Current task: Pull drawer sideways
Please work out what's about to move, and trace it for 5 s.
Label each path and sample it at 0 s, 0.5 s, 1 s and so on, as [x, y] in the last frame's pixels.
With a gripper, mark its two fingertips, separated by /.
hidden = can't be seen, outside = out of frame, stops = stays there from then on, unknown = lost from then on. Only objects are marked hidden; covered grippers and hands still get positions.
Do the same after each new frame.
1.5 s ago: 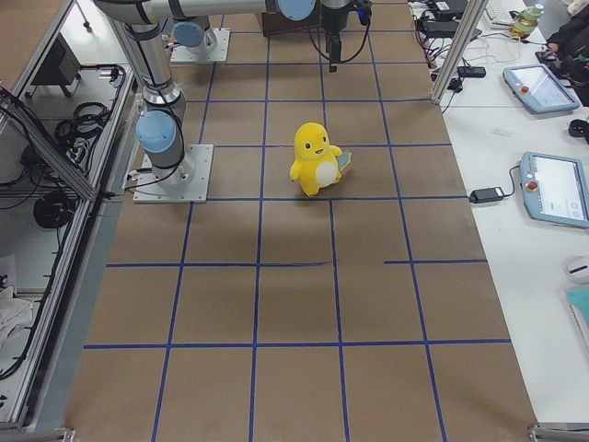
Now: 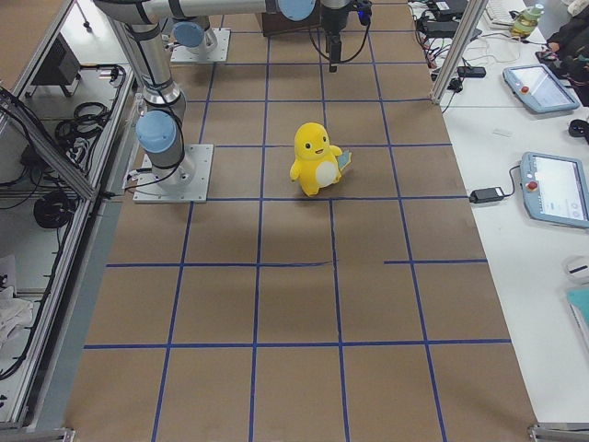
robot's left gripper: outside outside outside outside outside/[322, 2] outside/[320, 7] outside/[319, 6] outside/[317, 4] outside/[314, 6] stops

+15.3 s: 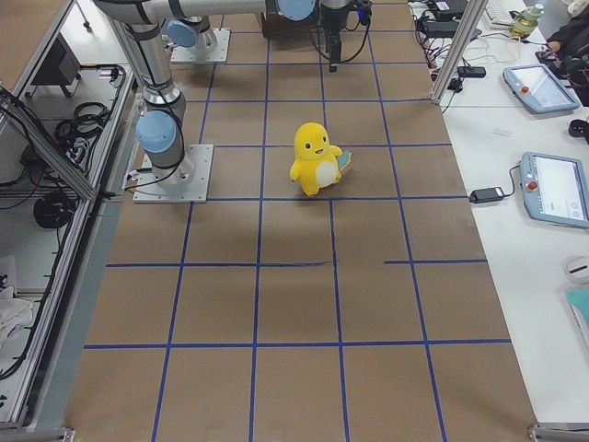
robot's left gripper: [310, 4]/[311, 8] [311, 3]/[311, 7] [311, 3]/[311, 7] [312, 4]/[313, 8] [314, 7]/[314, 11] [315, 9]/[316, 12] [316, 10]/[317, 14] [317, 10]/[317, 15] [317, 2]/[321, 19] outside/[330, 7] outside

